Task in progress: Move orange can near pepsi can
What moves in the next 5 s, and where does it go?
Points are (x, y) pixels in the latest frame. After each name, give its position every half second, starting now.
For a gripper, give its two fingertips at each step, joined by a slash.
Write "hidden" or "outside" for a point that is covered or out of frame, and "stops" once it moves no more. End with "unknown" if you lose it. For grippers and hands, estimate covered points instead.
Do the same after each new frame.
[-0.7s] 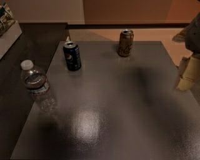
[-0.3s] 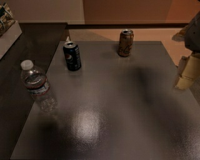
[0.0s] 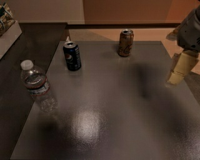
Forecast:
orange soda can: (126, 43) (126, 43) (126, 43) (126, 43) (126, 43) (126, 43) (126, 43) (126, 41) (123, 41) (115, 42) (105, 47)
robot gripper: (169, 85)/(167, 38) (155, 75)/(159, 35) (144, 66)/(153, 33) (136, 59)/(149, 31) (130, 56)/(144, 33) (125, 53)/(138, 34) (122, 51)/(131, 36) (123, 46)/(127, 37) (120, 45)/(123, 37) (112, 46)/(116, 38) (102, 50)/(106, 42)

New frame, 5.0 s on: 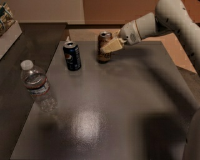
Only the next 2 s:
orange soda can: (105, 47) (96, 50) (91, 53) (89, 56) (88, 56)
robot gripper: (102, 50)/(106, 42) (94, 54)/(98, 45) (90, 58)/(93, 48) (87, 61)/(91, 51) (86, 62)/(90, 51)

